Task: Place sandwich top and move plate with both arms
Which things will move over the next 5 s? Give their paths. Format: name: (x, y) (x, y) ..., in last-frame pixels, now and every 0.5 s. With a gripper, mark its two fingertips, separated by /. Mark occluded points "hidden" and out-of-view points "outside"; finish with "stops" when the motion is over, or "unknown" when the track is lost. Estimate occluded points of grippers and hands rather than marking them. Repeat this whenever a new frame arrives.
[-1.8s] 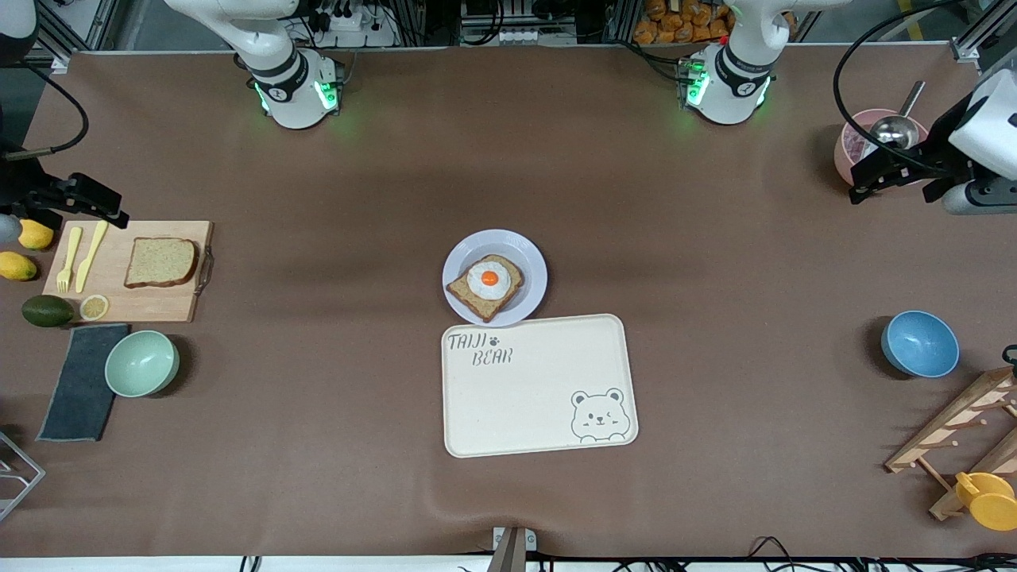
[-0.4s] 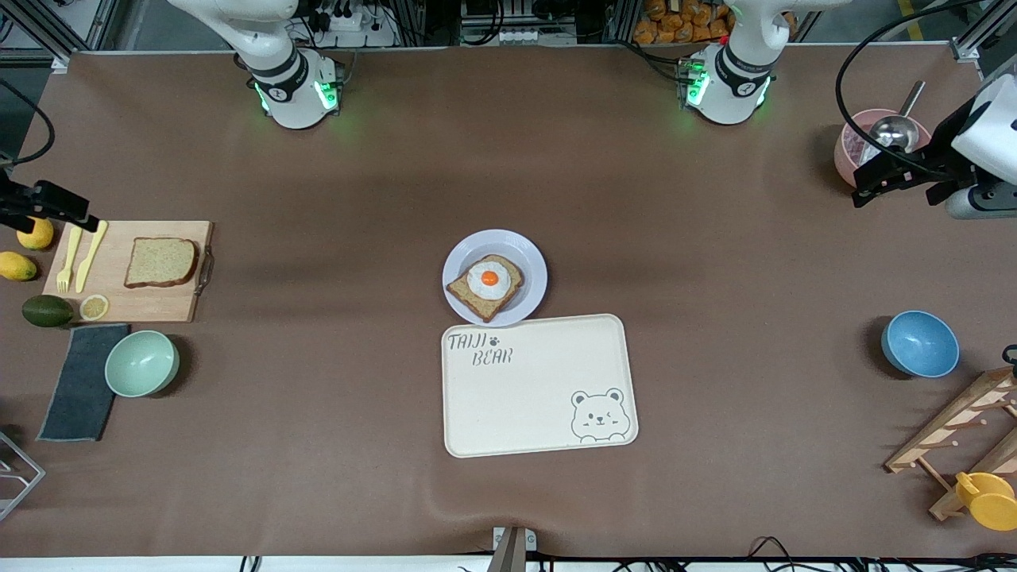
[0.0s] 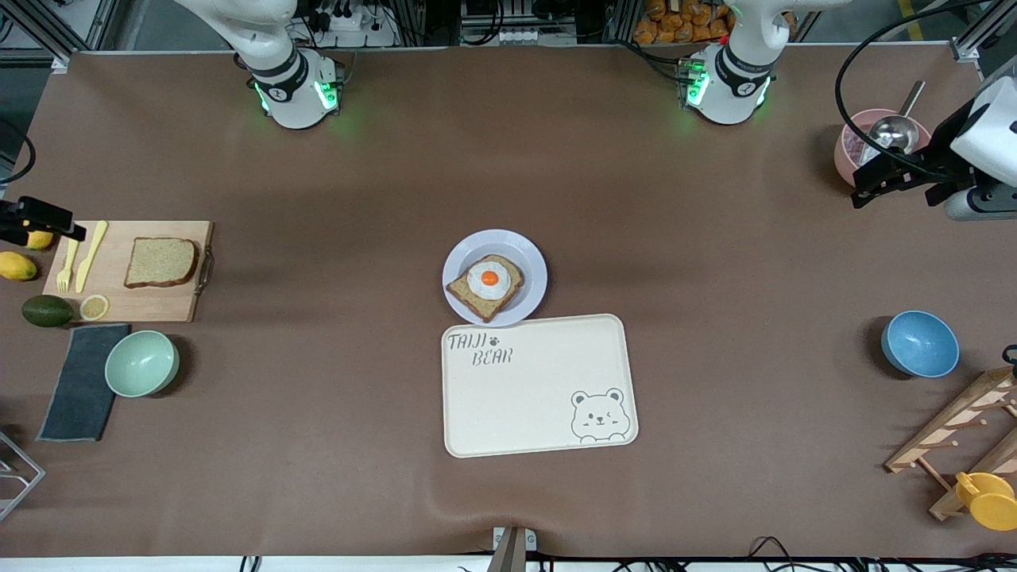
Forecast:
plain bread slice: (160, 262) (160, 262) (160, 262) (160, 262) (160, 262) (160, 262) (160, 262) (163, 262) (164, 262) (171, 262) (190, 266)
robot's right gripper: (29, 241)/(82, 236) (28, 264)/(71, 255) (70, 265)/(104, 257) (82, 276)/(111, 268) (99, 280)/(123, 272) (107, 277)/(127, 271) (116, 275)/(133, 269) (126, 274)/(141, 269) (135, 274)/(140, 272) (140, 272)/(143, 271) (143, 278)/(144, 277)

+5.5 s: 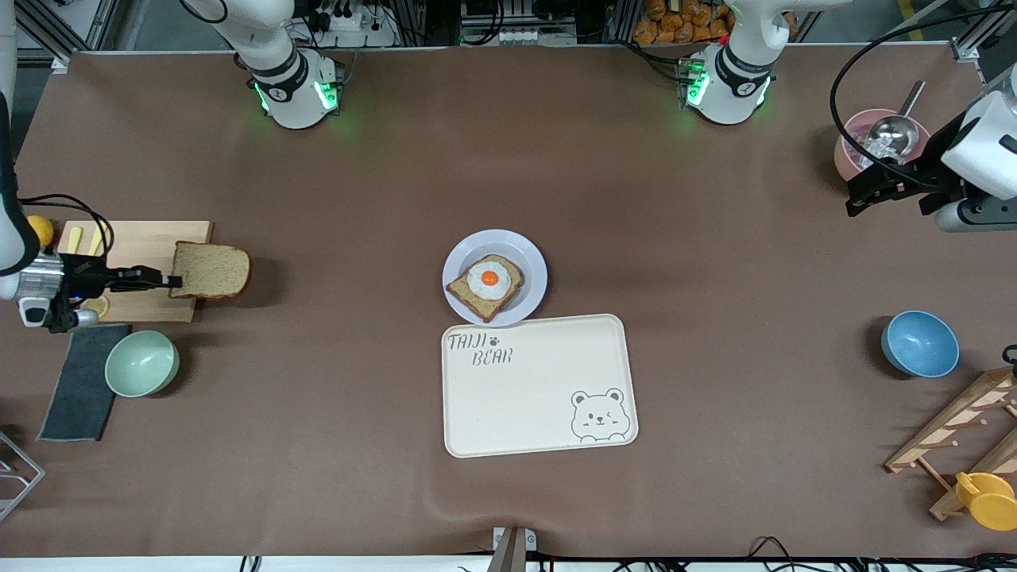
plain bread slice: (210, 270) (285, 272) (358, 273) (405, 274) (453, 275) (480, 276) (487, 276) stops
robot's left gripper: (852, 210)/(919, 209) (863, 211)/(931, 208) (863, 211)/(931, 208) (860, 211)/(928, 208) (862, 211)/(930, 208) (866, 211)/(933, 208) (857, 212)/(924, 209) (854, 215)/(920, 213) (852, 218)/(918, 216) (850, 220)/(916, 217) (837, 224)/(901, 223)
robot's right gripper: (177, 283)/(179, 282) (244, 282)/(245, 282) (327, 285)/(328, 285) (383, 285)/(385, 284) (420, 283)/(422, 283) (455, 280)/(457, 280) (457, 281)/(459, 281) (462, 279)/(464, 279) (456, 280)/(467, 280) (445, 286)/(463, 287) (419, 295)/(438, 297)

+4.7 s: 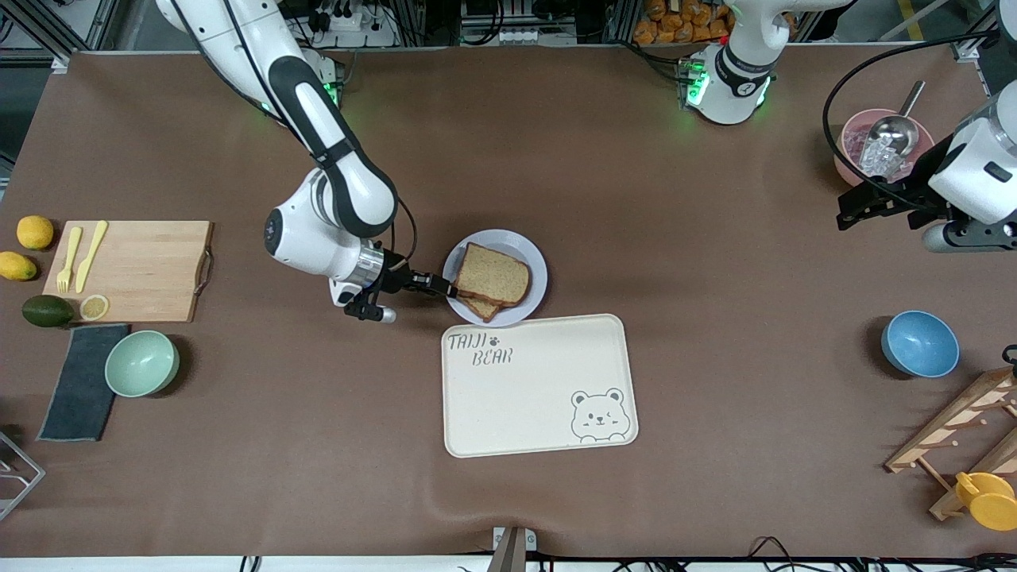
robot's left gripper: (843, 224)/(908, 222) (826, 224)/(887, 224) (784, 240)/(837, 241) (699, 254)/(743, 257) (651, 261)/(688, 262) (607, 283)/(640, 285) (579, 287)/(602, 290) (566, 278)/(584, 283) (554, 269)/(572, 276) (545, 266)/(560, 274) (530, 264)/(541, 271)
robot's right gripper: (437, 290)/(456, 292) (384, 301)/(403, 302) (294, 310)/(321, 311) (207, 322)/(237, 321) (127, 328)/(164, 322) (64, 321)/(110, 308) (46, 321)/(96, 307) (97, 305)/(152, 292) (41, 227)/(105, 218) (5, 190)/(74, 186) (20, 187)/(90, 181)

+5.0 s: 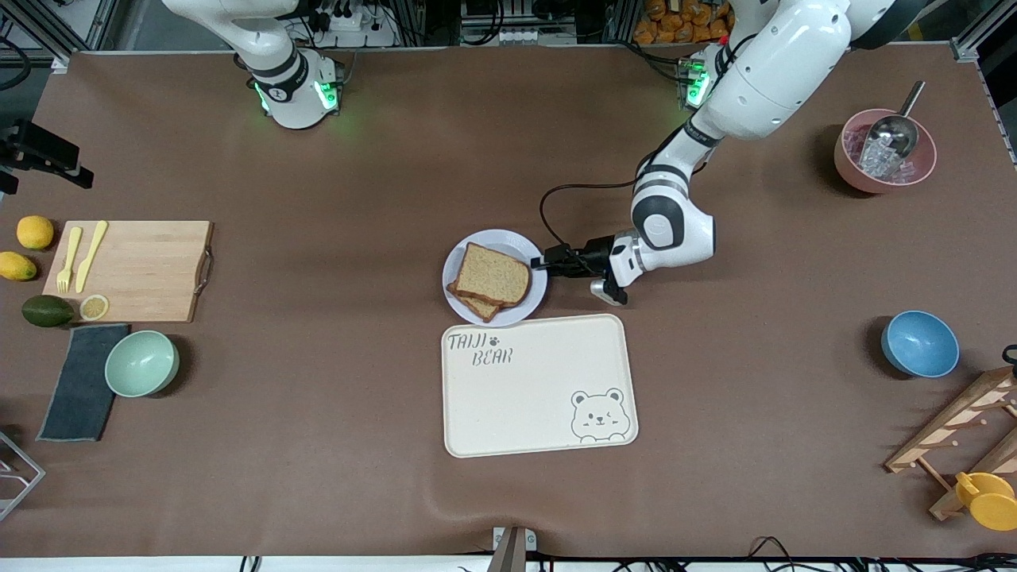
plain bread slice: (493, 275) (492, 275) (486, 276) (485, 285) (484, 290) (513, 328) (544, 376) stops
white round plate: (494, 278) (494, 278) (491, 279) (493, 288) (491, 293) (517, 329) (547, 376) stops
bread slice with fried egg: (486, 286) (486, 286) (480, 288) (482, 298) (480, 304) (507, 340) (539, 389) stops
robot's left gripper: (531, 264)/(543, 271) (530, 268)/(534, 270) (528, 274)/(529, 275) (533, 283)/(534, 284) (529, 284)/(530, 285) (563, 318)/(564, 319) (592, 365)/(593, 365) (588, 366)/(589, 366) (587, 358)/(594, 360) (599, 356)/(610, 356) (612, 353)/(631, 350)
robot's right gripper: (20, 187)/(89, 182) (60, 201)/(124, 194) (61, 204)/(126, 196) (69, 208)/(133, 201) (87, 215)/(149, 208) (71, 208)/(134, 203) (62, 222)/(126, 218) (63, 221)/(127, 217) (57, 214)/(119, 212) (57, 213)/(119, 211) (51, 208)/(115, 205)

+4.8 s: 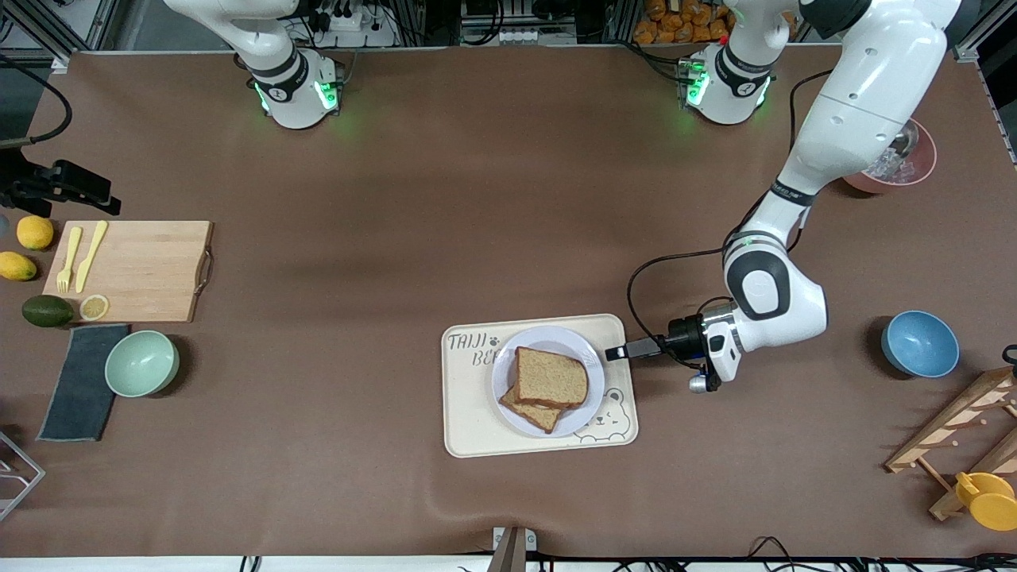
robot's left gripper: (607, 356)/(622, 353) (624, 349)/(649, 346) (687, 334)/(722, 334) (766, 295)/(818, 302) (830, 270)/(891, 274) (870, 245)/(939, 246) (889, 228)/(961, 227) (901, 198)/(975, 196) (898, 198)/(969, 197) (883, 197)/(954, 198) (870, 197)/(940, 196)
robot's right gripper: (53, 211)/(116, 209) (62, 208)/(123, 203) (67, 208)/(128, 203) (72, 205)/(133, 199) (73, 206)/(134, 200) (69, 212)/(129, 207) (64, 229)/(124, 226) stops

